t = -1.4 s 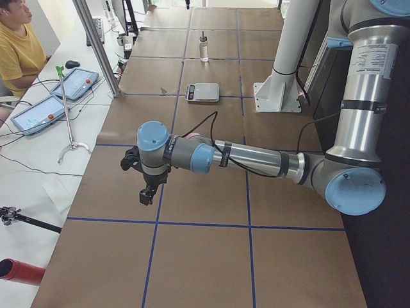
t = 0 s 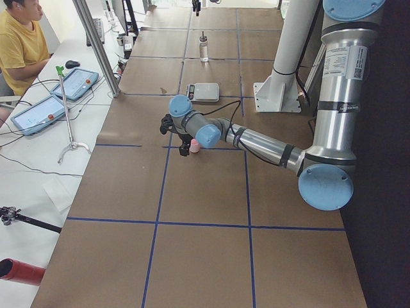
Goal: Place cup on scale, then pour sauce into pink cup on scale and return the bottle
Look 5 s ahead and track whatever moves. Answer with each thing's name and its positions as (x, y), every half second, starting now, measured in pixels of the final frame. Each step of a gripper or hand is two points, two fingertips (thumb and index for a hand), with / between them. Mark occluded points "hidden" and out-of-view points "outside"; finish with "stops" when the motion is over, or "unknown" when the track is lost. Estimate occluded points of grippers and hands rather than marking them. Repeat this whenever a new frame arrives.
pink cup: (195, 144) (195, 144) (195, 144) (195, 142) (194, 135) (196, 121) (201, 94) (204, 80) (205, 82) stops
hand (person's right) on the left: (47, 58)/(51, 57) (41, 45)/(46, 44) (35, 33)/(41, 32) (31, 23)/(38, 22) stops
robot's left gripper: (188, 154)/(194, 137) (199, 154)/(203, 139) (197, 152)/(200, 137) (194, 151)/(198, 138) (191, 149)/(192, 145) (190, 119)/(190, 118) (202, 85)/(202, 84) (208, 84)/(208, 84) (207, 85)/(207, 85) (206, 85)/(205, 81) (205, 83)/(204, 75)
robot's right gripper: (200, 18)/(197, 13) (201, 18)/(197, 15) (202, 18)/(199, 15) (202, 18)/(199, 15) (201, 18)/(199, 15) (200, 16)/(198, 15) (201, 20)/(199, 19) (200, 23)/(198, 22) (200, 26)/(198, 25) (206, 29)/(205, 29) (216, 32)/(215, 32)

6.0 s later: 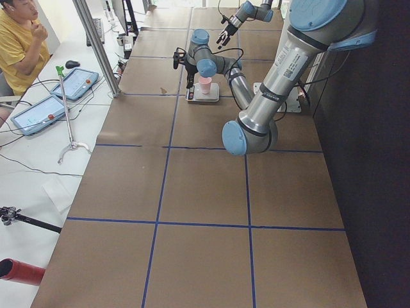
hand (person's right) on the left: (33, 24)/(38, 23) (30, 19)/(34, 14) (30, 17)/(33, 12) (30, 17)/(34, 13) (30, 18)/(35, 15) stops
robot's left gripper: (189, 88)/(189, 80) (180, 95)/(182, 87) (176, 96)/(178, 88) stops
robot's right gripper: (221, 49)/(219, 44) (215, 48)/(214, 42) (212, 49)/(212, 43) (211, 51)/(210, 44) (209, 53)/(209, 46) (208, 52)/(208, 45) (205, 55)/(205, 47) (203, 54)/(203, 48) (200, 53)/(199, 47) (199, 57)/(197, 51) (198, 59)/(196, 54)

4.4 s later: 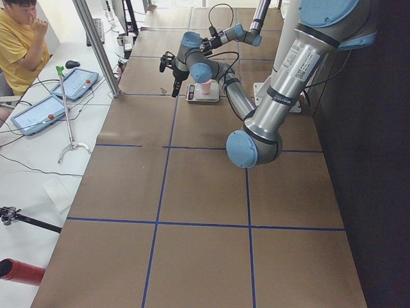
hand (person's right) on the left: (33, 19)/(37, 16) (33, 19)/(37, 16) (33, 19)/(37, 16) (32, 19)/(36, 15) (31, 19)/(35, 15) (30, 18)/(34, 14) (29, 16)/(32, 12) (29, 17)/(33, 12) (30, 18)/(34, 13) (31, 19)/(36, 14) (38, 29)/(43, 28)
robot's right gripper: (199, 56)/(198, 50) (198, 59)/(196, 54) (198, 60)/(196, 54) (196, 64)/(193, 56) (196, 67)/(192, 57) (199, 68)/(195, 60) (199, 66)/(195, 59) (198, 64)/(194, 58) stops

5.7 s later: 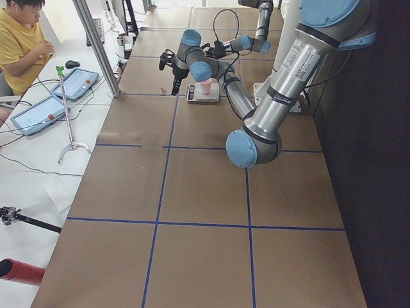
robot's right gripper: (201, 66)/(198, 57) (202, 60)/(200, 53) (203, 55)/(202, 49) (203, 54)/(203, 48) (203, 55)/(203, 50) (204, 56)/(203, 50) (205, 56)/(204, 49) (206, 56)/(205, 49) (210, 57)/(209, 49) (217, 53)/(215, 45) (219, 42)/(217, 36)

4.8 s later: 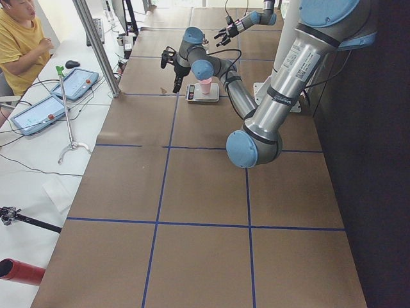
hand (person's right) on the left: (47, 39)/(53, 44) (47, 40)/(53, 46) (49, 42)/(56, 47) (49, 43)/(56, 48) (49, 44)/(56, 49) (49, 43)/(56, 48) (50, 43)/(57, 48) (50, 42)/(57, 47) (51, 42)/(58, 47) (47, 46)/(53, 51) (42, 52)/(48, 56)
robot's left gripper: (175, 93)/(177, 83) (175, 93)/(177, 84) (175, 97)/(177, 88) (173, 104)/(176, 96) (160, 122)/(166, 113) (154, 157)/(164, 142) (159, 187)/(168, 169) (159, 197)/(167, 178) (163, 205)/(171, 185) (167, 205)/(174, 185) (168, 210)/(175, 189)
robot's right gripper: (218, 47)/(216, 40) (218, 40)/(216, 35) (209, 40)/(207, 35) (198, 36)/(197, 32) (190, 27)/(191, 23) (193, 26)/(194, 22) (191, 24)/(193, 20) (189, 21)/(191, 17) (194, 20)/(192, 15) (198, 16)/(195, 11) (202, 11)/(199, 7)

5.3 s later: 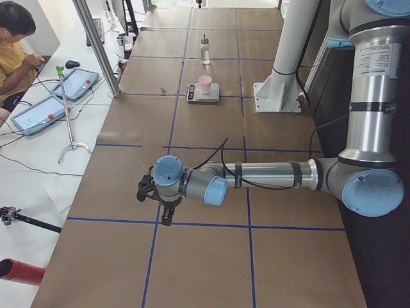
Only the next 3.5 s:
hand (person's right) on the left: (38, 55)/(44, 60) (30, 58)/(39, 61) (21, 60)/(34, 63) (25, 59)/(36, 63) (27, 62)/(36, 66) (27, 67)/(35, 72) stops
hand (person's left) on the right: (37, 55)/(42, 58) (30, 55)/(39, 58) (24, 55)/(35, 58) (24, 57)/(36, 61) (24, 59)/(34, 64) (23, 61)/(31, 67) (22, 62)/(29, 69) (21, 62)/(28, 69)

